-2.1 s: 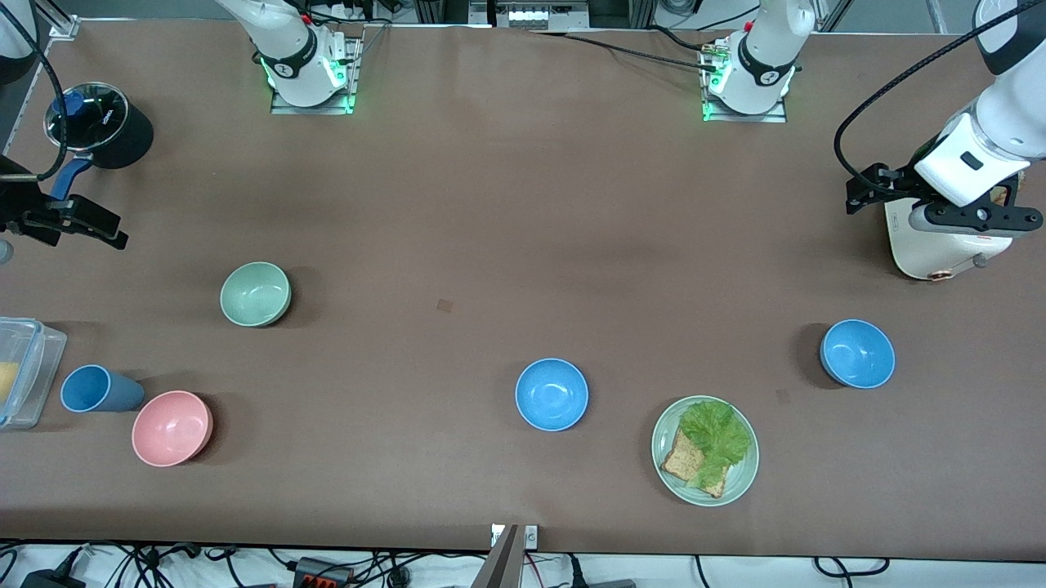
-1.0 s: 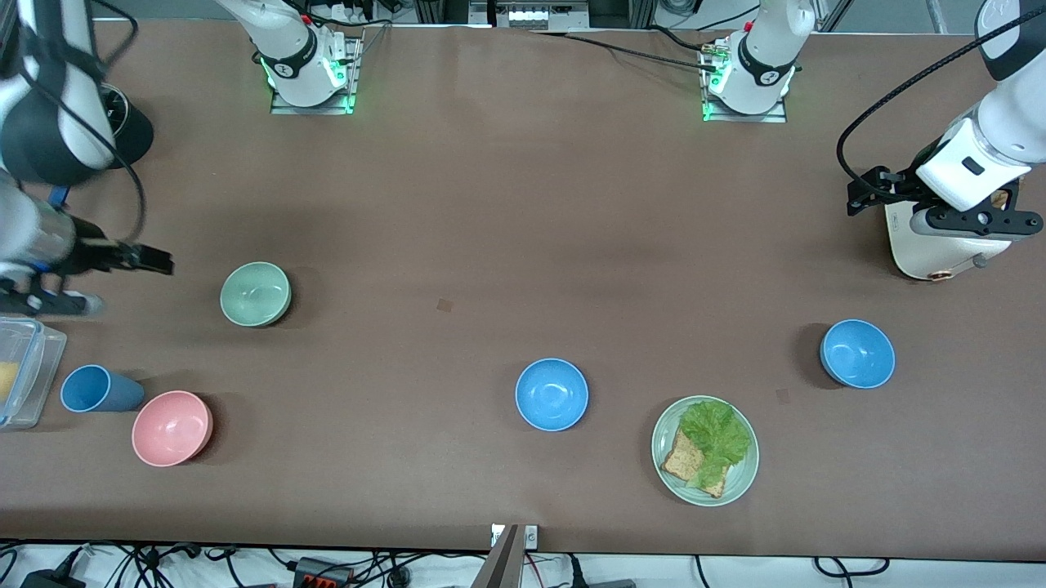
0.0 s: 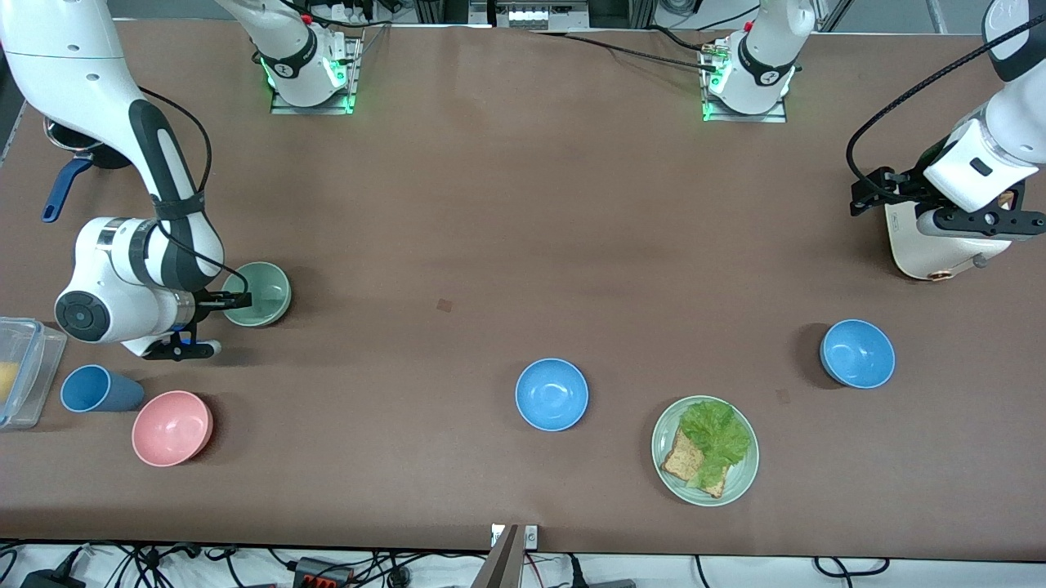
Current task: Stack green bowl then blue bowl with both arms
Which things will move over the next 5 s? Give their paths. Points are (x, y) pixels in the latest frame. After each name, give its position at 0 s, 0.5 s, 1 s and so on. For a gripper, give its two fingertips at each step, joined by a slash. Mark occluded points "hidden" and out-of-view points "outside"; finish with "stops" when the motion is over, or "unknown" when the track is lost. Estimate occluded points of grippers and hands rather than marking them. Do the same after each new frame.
green bowl: (255, 294) (327, 289) (399, 283) (471, 278) (498, 274) (513, 271) stops
blue bowl: (856, 354) (856, 354) (856, 354) (856, 354) (856, 354) (856, 354) (856, 354) (856, 355) (856, 355) (854, 355) (836, 340)
robot's left gripper: (854, 211)/(913, 214) (853, 211)/(912, 214) (854, 211)/(913, 214) (861, 214)/(919, 216) (900, 261)/(952, 255) (874, 330)/(922, 336) (883, 354)/(929, 364) (882, 361)/(914, 369) (885, 362)/(908, 369) (882, 368)/(884, 368) (862, 354)/(863, 355)
robot's right gripper: (206, 298)/(245, 297) (223, 297)/(229, 296) (277, 312)/(279, 311) (432, 281)/(434, 281) (479, 268)/(481, 268) (477, 271)/(493, 272) (388, 292)/(439, 296) (269, 304)/(324, 310) (121, 299)/(178, 312) (37, 266)/(103, 270) (41, 249)/(105, 254)

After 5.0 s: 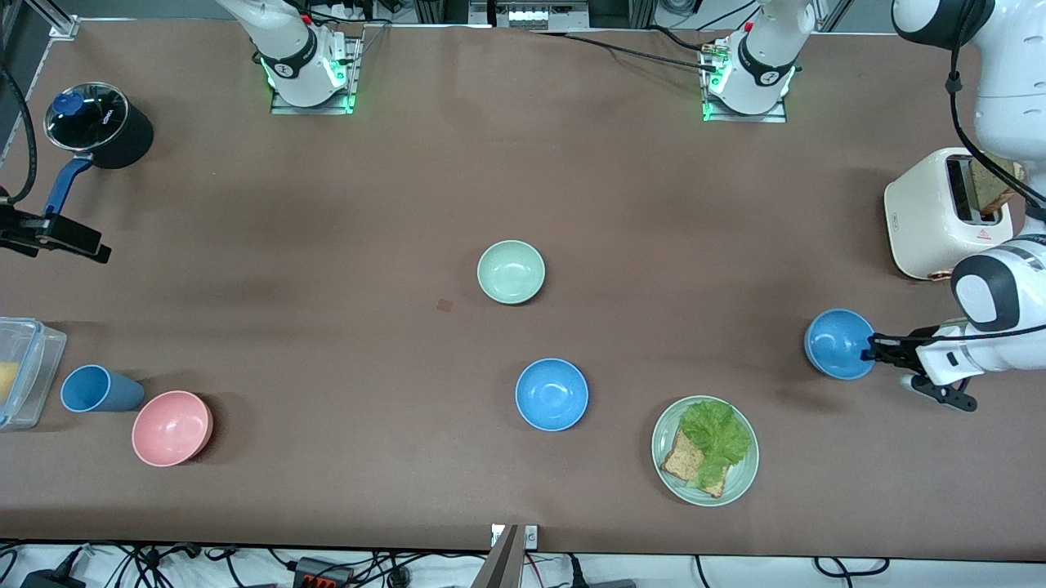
blue bowl: (840, 343) (803, 311) (664, 270) (541, 249) (515, 263) stops
robot's left gripper: (864, 357)/(866, 358) (830, 324)/(832, 325) (694, 269)/(696, 269) (564, 240)/(566, 239) (536, 251)/(538, 250) (538, 253)/(539, 252) (533, 263)/(554, 252) (572, 286)/(602, 272) (633, 300)/(681, 286) (775, 286)/(832, 280) (817, 258)/(876, 255)
robot's right gripper: (40, 250)/(105, 256) (50, 246)/(114, 250) (56, 239)/(119, 243) (53, 240)/(117, 244) (59, 234)/(121, 237) stops

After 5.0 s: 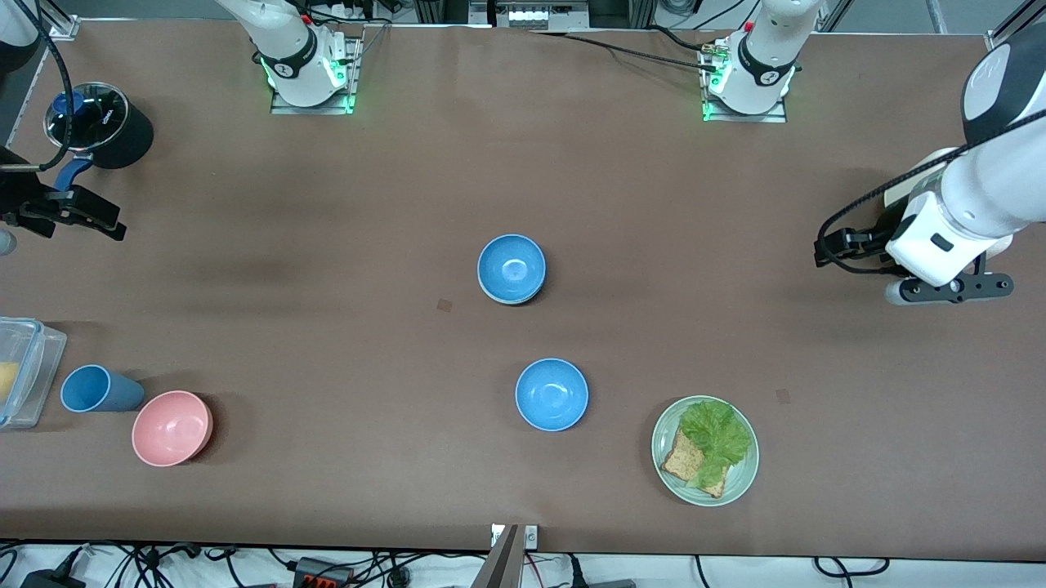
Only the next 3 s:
robot's left gripper: (818, 260)/(877, 256) (808, 251)/(867, 248) (817, 266)/(876, 258) (851, 255)/(911, 248) (841, 243)/(901, 238) (831, 230)/(892, 231) (831, 225)/(892, 230)

